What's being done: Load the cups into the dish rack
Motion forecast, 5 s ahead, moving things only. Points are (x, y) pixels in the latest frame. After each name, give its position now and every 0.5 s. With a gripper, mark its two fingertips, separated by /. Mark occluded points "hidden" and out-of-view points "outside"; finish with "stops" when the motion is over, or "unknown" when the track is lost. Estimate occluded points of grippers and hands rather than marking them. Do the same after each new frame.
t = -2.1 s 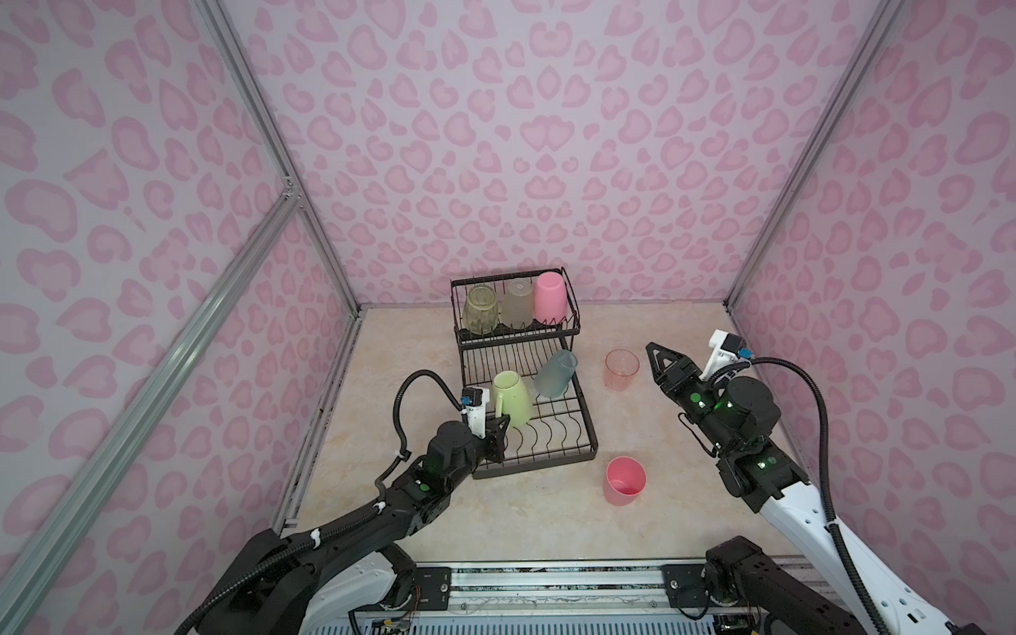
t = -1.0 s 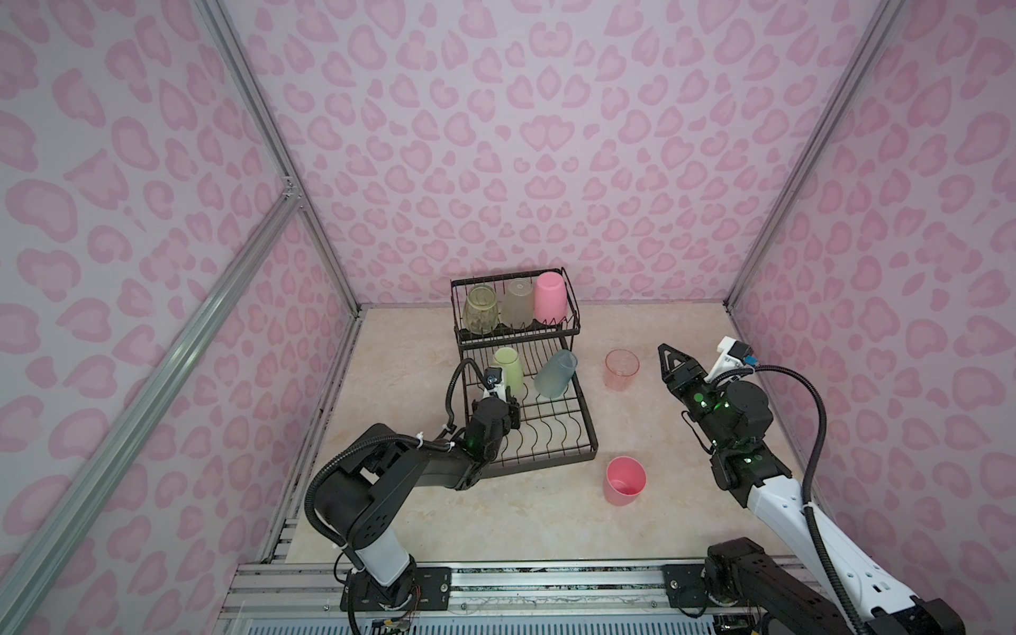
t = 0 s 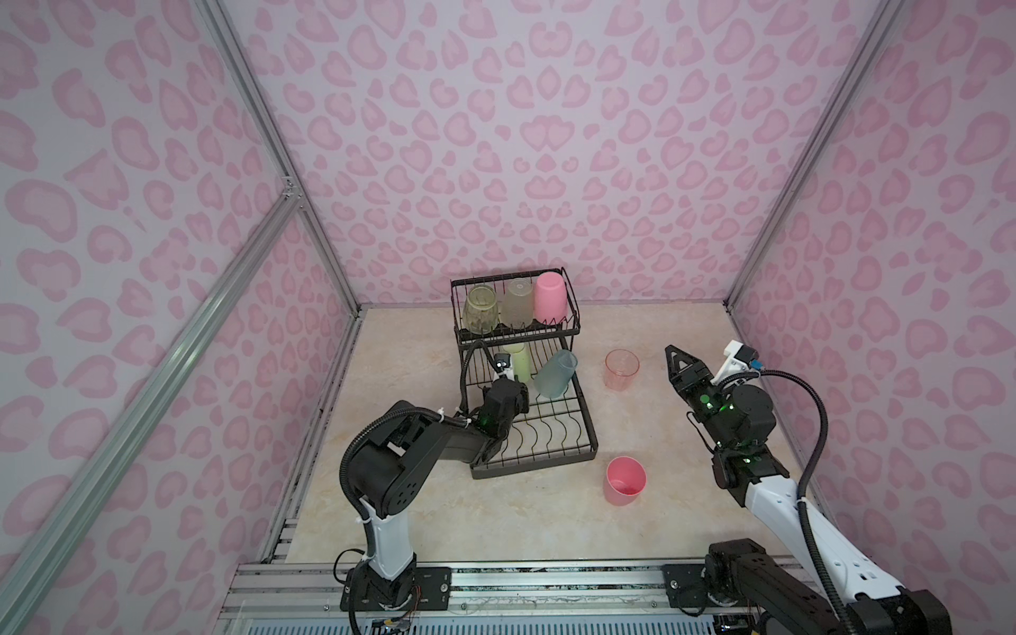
translucent pink cup: (621, 370) (621, 370) (621, 370) (621, 370) (621, 370) (619, 372) (622, 373) (633, 372) (617, 374) (596, 377) (564, 392)
robot's left gripper: (512, 377)/(518, 378) (511, 377)/(518, 377) (503, 382)/(530, 382) (503, 382)/(536, 384) (507, 381)/(541, 386) (507, 379)/(542, 384) (509, 376)/(544, 381) (508, 380)/(544, 384) (504, 394)/(540, 396) (493, 400)/(530, 397) (478, 408)/(505, 389)
robot's right gripper: (669, 347)/(675, 355) (669, 352)/(677, 360) (656, 364)/(668, 373) (636, 371)/(650, 377) (629, 367)/(642, 373) (630, 370)/(638, 374) (635, 373)/(636, 374) (648, 376)/(649, 376) (636, 372)/(637, 372) (613, 371)/(614, 371) (581, 382)/(582, 382)

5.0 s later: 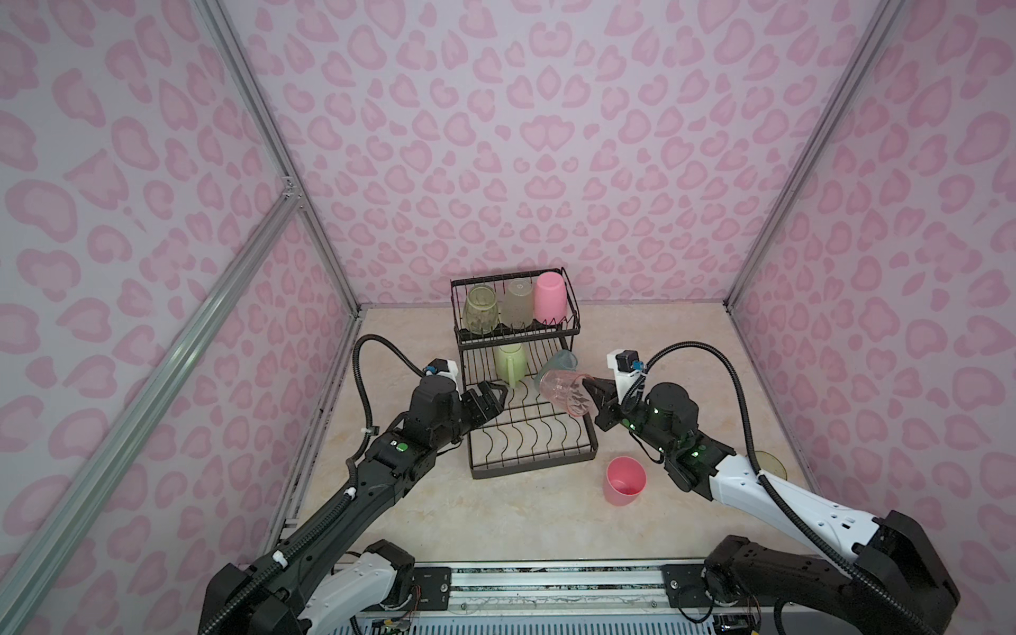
translucent pink cup: (567, 391) (530, 414) (514, 413) (507, 408) (506, 404) (507, 398) (507, 398) (497, 395) (486, 400) (494, 401) (496, 400)
robot's left gripper: (478, 407)/(505, 389) (486, 414)/(500, 386) (496, 419)/(497, 388) (501, 413)/(496, 383) (504, 406)/(500, 379) (503, 400)/(500, 374) (499, 396)/(501, 375) (479, 387)/(488, 370) (460, 392)/(481, 381) (477, 394)/(505, 391) (481, 392)/(511, 392)
robot's right gripper: (584, 381)/(585, 381) (548, 401)/(548, 400) (532, 399)/(533, 399) (522, 394)/(523, 393) (520, 387)/(521, 387) (518, 383)/(519, 382) (507, 394)/(517, 380) (513, 401)/(524, 384) (537, 402)/(549, 387) (555, 400)/(568, 388) (558, 397)/(571, 385)

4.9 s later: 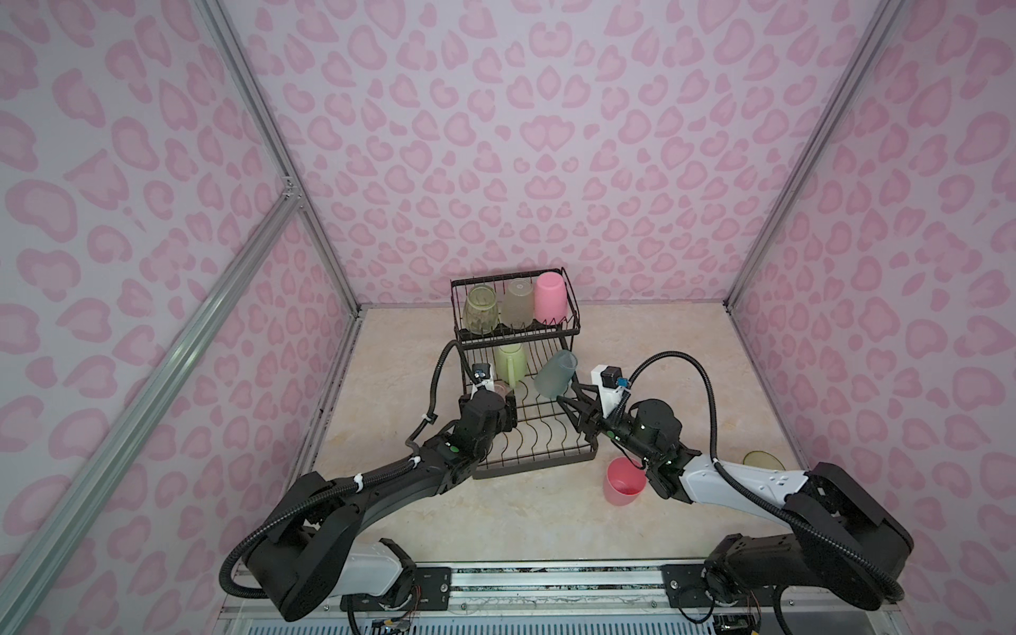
robot's right gripper: (558, 397)/(571, 386) (559, 397)/(572, 386) (570, 392)/(584, 383) (589, 398)/(605, 393) (637, 396)/(656, 399) (666, 391)/(689, 398) (690, 394)/(714, 405) (739, 410)/(760, 426) (742, 443)/(761, 461) (741, 453)/(759, 471) (736, 453)/(740, 458)

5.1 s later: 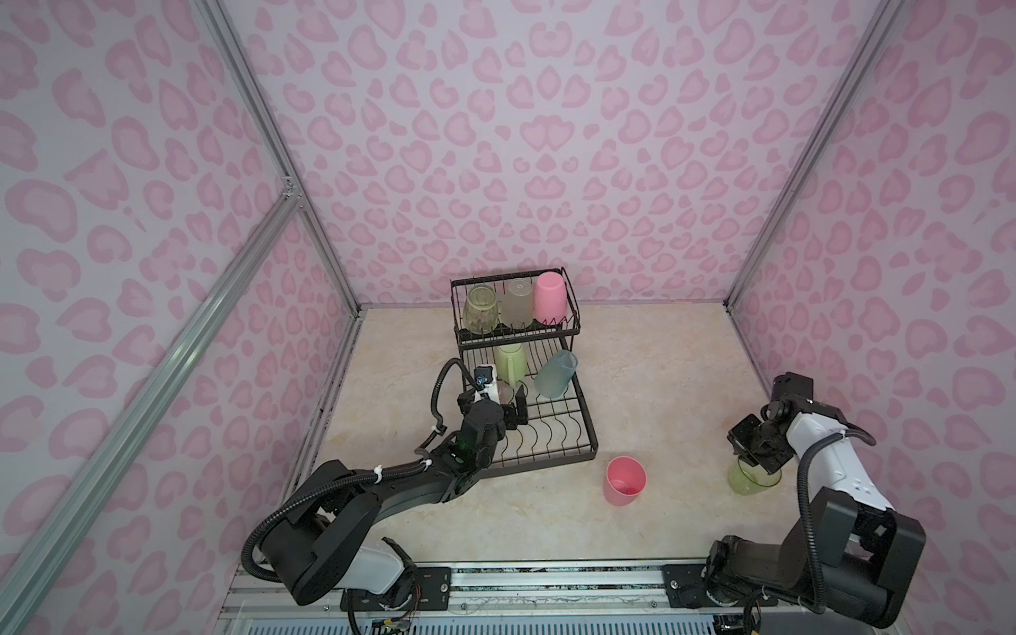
translucent green cup: (752, 471) (751, 468) (744, 450) (740, 431) (726, 409) (696, 385) (647, 367) (576, 382) (539, 393) (521, 393) (505, 389)
robot's left gripper: (482, 386)/(522, 387) (483, 386)/(523, 387) (483, 385)/(523, 386) (480, 382)/(520, 383) (477, 377)/(518, 377) (473, 379)/(514, 377) (470, 384)/(511, 381) (460, 385)/(496, 374) (479, 390)/(494, 366) (495, 386)/(497, 358) (496, 390)/(494, 361)
robot's right gripper: (736, 453)/(739, 457) (736, 452)/(737, 453) (729, 434)/(730, 434) (725, 420)/(726, 420) (713, 395)/(714, 396) (689, 377)/(690, 377) (642, 368)/(643, 368) (569, 390)/(570, 389) (535, 413)/(536, 412) (522, 412)/(522, 411) (502, 406)/(502, 405)

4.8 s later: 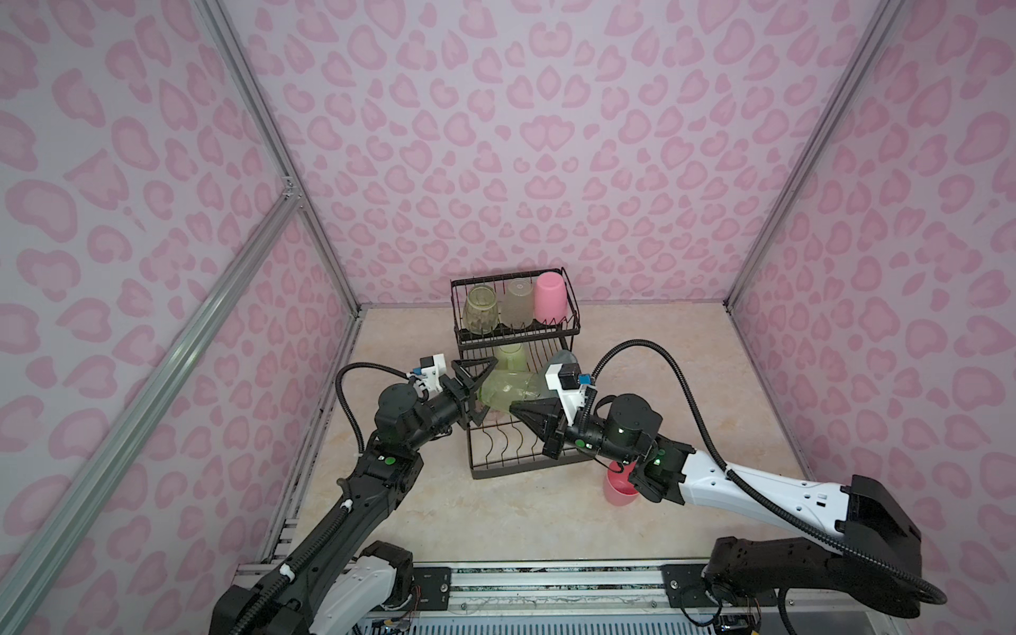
translucent green cup: (511, 391) (497, 387) (490, 384) (488, 384) (503, 390) (522, 397) (541, 405) (554, 408) stops
robot's left gripper: (497, 389)/(496, 360) (493, 389)/(488, 362) (485, 384)/(480, 362) (476, 384)/(476, 363) (462, 381)/(473, 363) (497, 385)/(526, 382) (534, 393)/(564, 400) (553, 395)/(583, 405) (556, 394)/(584, 404) (547, 395)/(583, 408) (538, 394)/(575, 407)
robot's right gripper: (511, 408)/(511, 407) (488, 405)/(489, 405) (480, 403)/(480, 402) (474, 407)/(484, 393) (519, 372)/(531, 363) (587, 354)/(600, 352) (609, 358)/(622, 358) (616, 362)/(629, 362) (623, 367)/(637, 367) (628, 378)/(646, 378) (622, 381)/(646, 382)

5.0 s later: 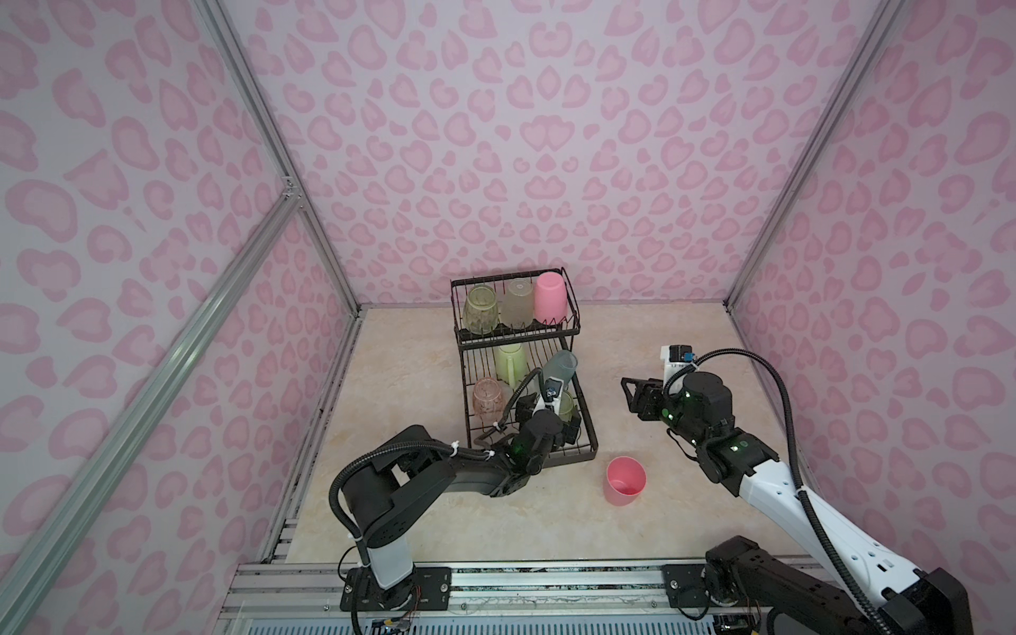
opaque bright pink cup: (624, 479) (624, 479) (624, 479) (624, 479) hidden hidden hidden (622, 431) (589, 396) (558, 369) (538, 359)
robot's left gripper: (538, 394)/(575, 407) (519, 396)/(559, 406) (516, 393)/(557, 403) (517, 384)/(559, 393) (516, 385)/(558, 395) (515, 382)/(557, 392) (510, 381)/(553, 389) (498, 378)/(542, 380) (489, 369)/(531, 365) (488, 371)/(510, 345) (507, 369)/(513, 336)
robot's right gripper: (622, 381)/(646, 382) (609, 399)/(635, 395) (603, 430)/(627, 422) (601, 468)/(620, 457) (603, 490)/(619, 480) (609, 489)/(610, 489) (613, 476)/(613, 476) (607, 434)/(608, 433) (589, 397)/(590, 397) (555, 383)/(556, 382) (534, 375)/(534, 374)

